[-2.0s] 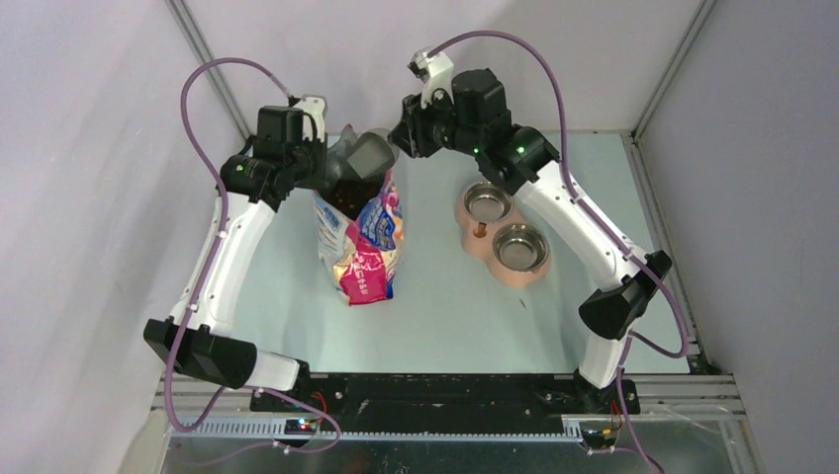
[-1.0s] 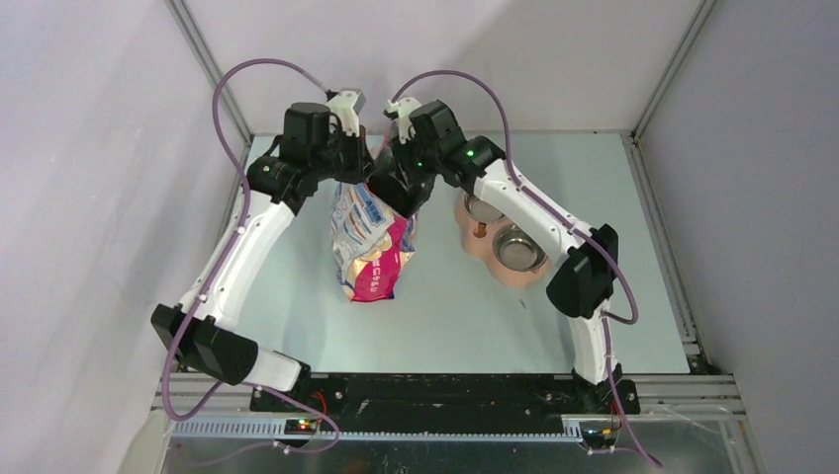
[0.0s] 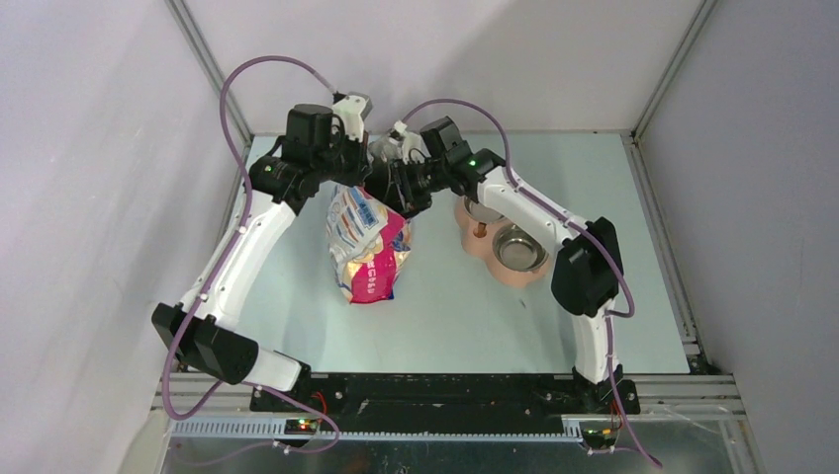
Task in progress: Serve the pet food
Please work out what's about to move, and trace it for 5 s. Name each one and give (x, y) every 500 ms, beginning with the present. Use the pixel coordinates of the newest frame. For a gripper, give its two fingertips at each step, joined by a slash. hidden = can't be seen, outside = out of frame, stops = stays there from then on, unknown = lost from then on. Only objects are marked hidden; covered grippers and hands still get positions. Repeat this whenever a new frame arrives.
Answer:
metal scoop: hidden (381, 196) (381, 182) (384, 174) (385, 176) (384, 175) (381, 170) (395, 161) (425, 150) (488, 148) (522, 158)
robot's left gripper: (372, 168)/(372, 168) (362, 171)/(362, 171) (350, 174)/(350, 174) (346, 177)/(346, 177) (346, 178)/(346, 178) (345, 178)/(345, 178) (342, 177)/(342, 177) (319, 174)/(319, 174) (284, 167)/(284, 167) (283, 170)/(283, 170) (289, 183)/(289, 183)
robot's right gripper: (379, 216)/(384, 215) (396, 189)/(401, 190) (413, 168)/(417, 171) (415, 155)/(420, 157) (415, 160)/(421, 160) (419, 162)/(425, 163) (419, 164)/(422, 168) (424, 158)/(425, 164) (461, 143)/(461, 149) (530, 148)/(528, 153) (559, 162)/(558, 167)

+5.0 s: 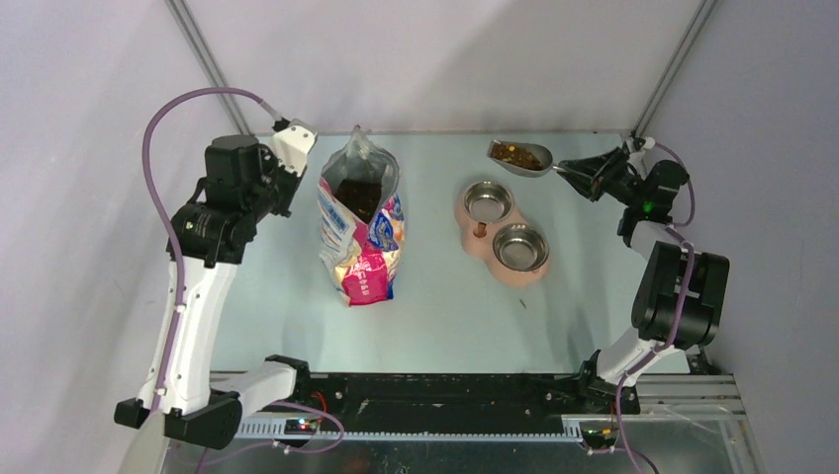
metal scoop: (523, 158) (532, 180) (527, 193) (514, 198) (509, 193) (521, 174) (554, 124) (484, 125) (424, 143) (389, 175) (373, 194)
robot's left gripper: (288, 183)/(288, 183) (287, 187)/(287, 187) (288, 191)/(288, 191) (289, 196)/(290, 196) (286, 199)/(288, 200) (287, 204)/(289, 205) (273, 199)/(301, 210) (300, 188)/(327, 193) (311, 161)/(331, 160) (332, 167)/(342, 167) (351, 171)/(351, 171)
robot's right gripper: (560, 162)/(558, 167) (564, 181)/(565, 185) (553, 193)/(556, 197) (540, 196)/(545, 197) (524, 181)/(531, 180) (526, 188)/(533, 186) (566, 132)/(574, 132) (523, 111)/(529, 112) (449, 127)/(455, 123) (410, 157)/(415, 152) (385, 182)/(390, 177)

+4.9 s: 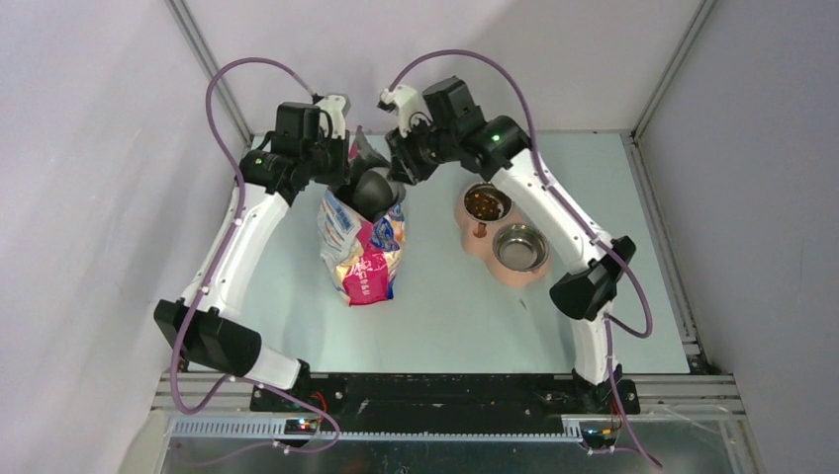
metal scoop: (375, 192) (369, 196) hidden hidden (378, 196) (367, 189) (366, 183) (370, 177) (373, 175) (376, 175) (398, 163)
robot's left gripper: (351, 172)/(351, 172) (348, 174)/(348, 174) (347, 176)/(347, 176) (346, 173)/(346, 173) (347, 172)/(347, 172) (344, 172)/(344, 172) (340, 172)/(340, 172) (334, 170)/(334, 170) (334, 168)/(334, 168) (330, 167)/(330, 167) (327, 167)/(327, 167)
robot's right gripper: (391, 176)/(396, 170) (377, 202)/(381, 197) (377, 226)/(380, 220) (377, 232)/(380, 227) (380, 220)/(384, 218) (384, 187)/(388, 188) (399, 173)/(402, 176) (408, 172)/(410, 176) (412, 177)/(412, 180) (416, 175)/(415, 179) (440, 165)/(439, 168)

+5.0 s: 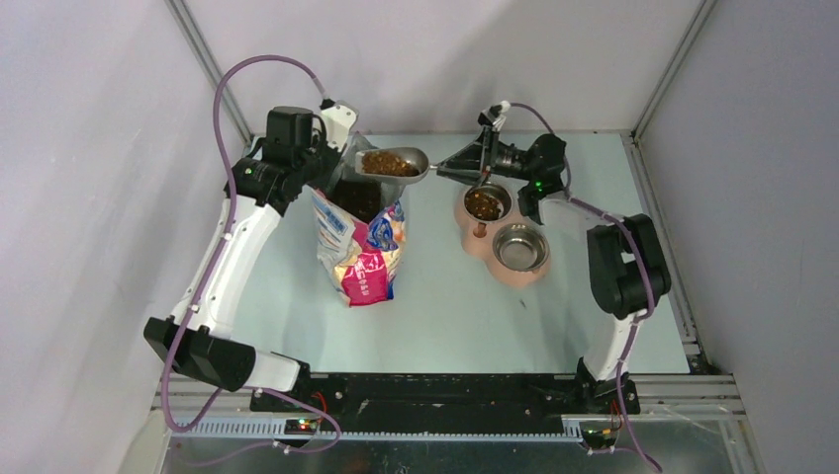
metal scoop: (396, 164) (421, 157) (489, 161) (526, 209) (547, 230) (550, 248) (550, 243) (548, 236) (547, 210) (468, 118) (408, 134)
robot's left gripper: (327, 167)/(327, 167) (327, 170)/(327, 170) (328, 171)/(328, 171) (318, 179)/(318, 179) (318, 185)/(318, 185) (318, 185)/(318, 185) (319, 186)/(319, 186) (320, 187)/(320, 187) (320, 187)/(320, 187) (325, 187)/(327, 187) (303, 141)/(328, 146)
robot's right gripper: (437, 166)/(436, 170) (463, 160)/(462, 164) (529, 174)/(528, 177) (558, 227)/(560, 230) (576, 247)/(578, 250) (576, 258)/(580, 261) (575, 244)/(581, 245) (566, 238)/(573, 237) (565, 219)/(571, 215) (494, 103)/(499, 101) (441, 133)/(446, 131)

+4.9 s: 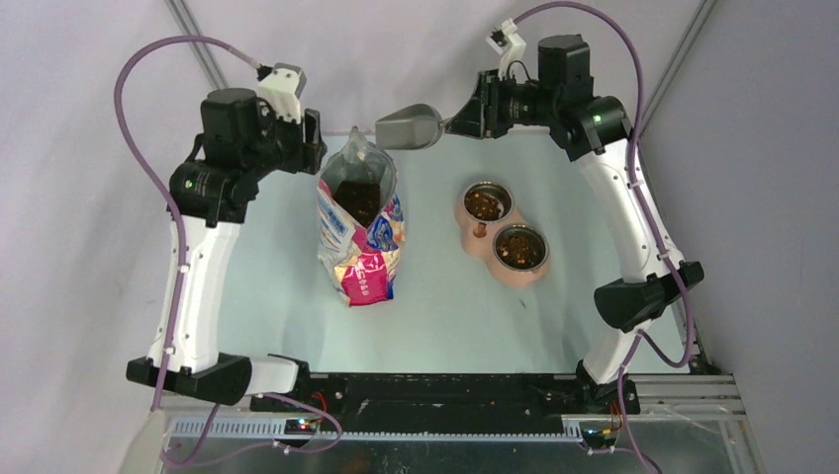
metal scoop: (412, 127) (391, 172) (380, 193) hidden hidden (368, 207) (364, 193) (369, 178) (381, 171) (389, 157) (421, 137)
robot's left gripper: (298, 141)/(326, 147) (328, 169)/(335, 171) (347, 175)/(347, 175) (350, 177)/(350, 177) (350, 178)/(350, 178) (347, 175)/(347, 175) (344, 171)/(344, 171) (333, 179)/(333, 179) (297, 171)/(297, 171) (286, 168)/(286, 168) (287, 168)/(287, 168)
robot's right gripper: (447, 127)/(452, 126) (422, 172)/(427, 168) (400, 191)/(406, 187) (387, 213)/(393, 209) (380, 231)/(384, 228) (384, 222)/(389, 221) (391, 186)/(396, 187) (406, 174)/(409, 177) (425, 171)/(425, 174) (433, 161)/(431, 163) (451, 152)/(450, 155)

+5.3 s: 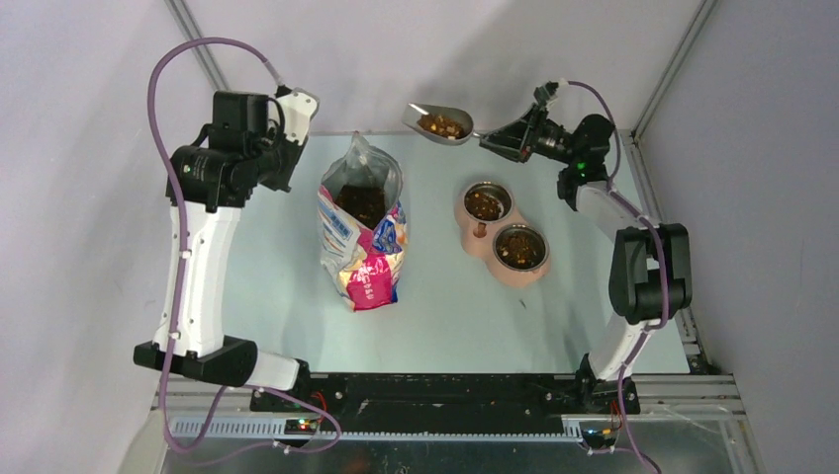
metal scoop: (442, 124) (498, 153) (520, 198) (517, 207) (514, 198) (507, 192) (503, 195) (514, 194) (493, 155) (447, 140) (408, 170)
robot's left gripper: (286, 169)/(286, 169) (292, 184)/(293, 185) (293, 198)/(312, 204) (284, 198)/(306, 204) (286, 199)/(308, 204) (286, 203)/(308, 208) (289, 203)/(310, 209) (291, 203)/(313, 208) (289, 166)/(311, 170) (319, 160)/(332, 165) (333, 174)/(333, 174)
robot's right gripper: (480, 138)/(479, 141) (526, 170)/(528, 172) (545, 211)/(549, 212) (537, 217)/(543, 218) (532, 207)/(538, 206) (520, 209)/(526, 205) (519, 205)/(525, 201) (519, 208)/(525, 204) (537, 187)/(543, 183) (470, 150)/(475, 143) (425, 173)/(429, 166)

